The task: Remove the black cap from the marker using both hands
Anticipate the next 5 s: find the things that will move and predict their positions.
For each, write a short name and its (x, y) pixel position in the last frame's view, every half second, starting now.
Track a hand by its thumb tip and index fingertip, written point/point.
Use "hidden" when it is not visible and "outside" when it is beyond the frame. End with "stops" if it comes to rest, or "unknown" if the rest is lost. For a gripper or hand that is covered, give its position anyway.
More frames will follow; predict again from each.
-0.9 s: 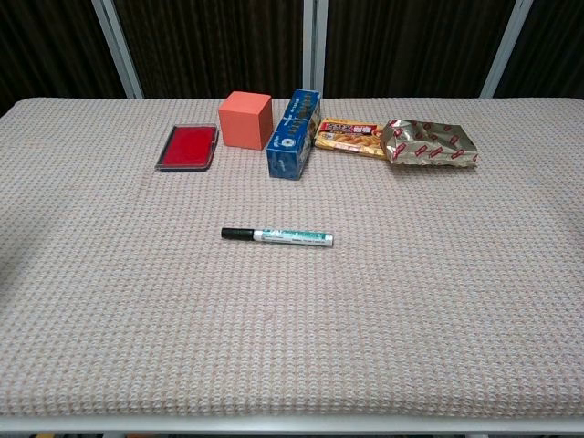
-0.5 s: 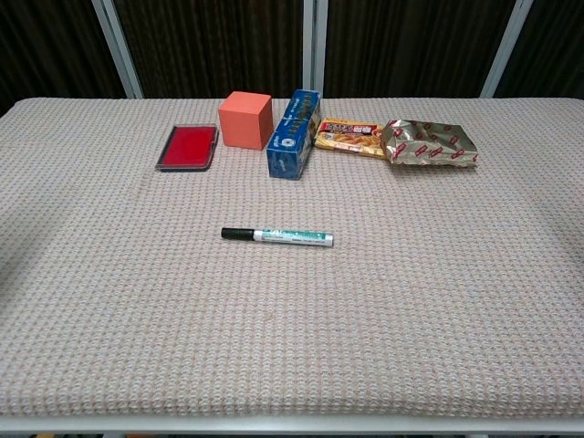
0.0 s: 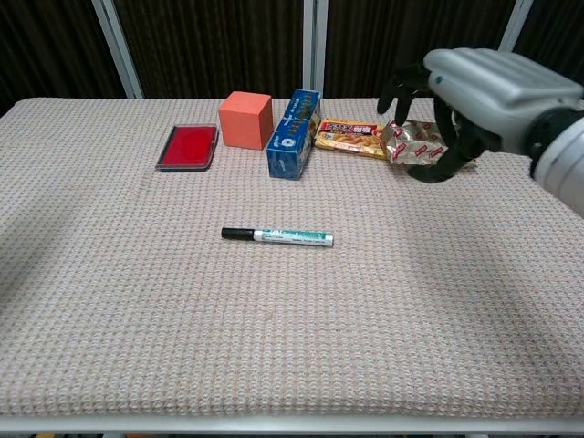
white and green marker: (289, 237) (289, 237) (289, 237) (289, 237) (289, 239) (288, 238) (292, 218) (297, 168) (292, 162) (283, 163) (277, 163)
black marker cap: (237, 234) (237, 234) (237, 234) (237, 234) (237, 236) (235, 240) (239, 222) (243, 168) (238, 160) (229, 160) (222, 160)
left robot hand: outside outside outside outside outside outside (0, 219)/(9, 162) (101, 179)/(99, 134) (200, 175)/(197, 133) (222, 176)/(220, 139) (226, 175)/(223, 147)
right robot hand: (409, 172)/(399, 124) (320, 234)/(302, 203) (315, 243)/(300, 216) (311, 250)/(300, 226) (310, 252)/(301, 233) (310, 248)/(301, 232) (313, 229)/(305, 211) (316, 180)/(309, 162) (310, 173)/(304, 155) (300, 173)/(295, 156) (293, 173)/(288, 157)

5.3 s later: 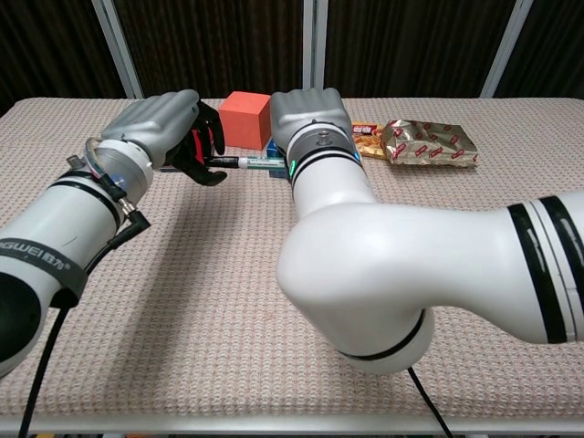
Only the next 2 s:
white and green marker: (276, 164) (279, 162) (297, 163) (330, 188) (339, 209)
black marker cap: (221, 162) (221, 160) (211, 164) (193, 196) (192, 217)
left robot hand: (226, 174)/(222, 153) (227, 168)/(220, 155) (217, 173)/(208, 160) (203, 198)/(194, 175) (148, 197)/(139, 152)
right robot hand: (292, 174)/(287, 158) (297, 174)/(291, 156) (319, 178)/(310, 158) (357, 197)/(337, 163) (413, 188)/(400, 129)

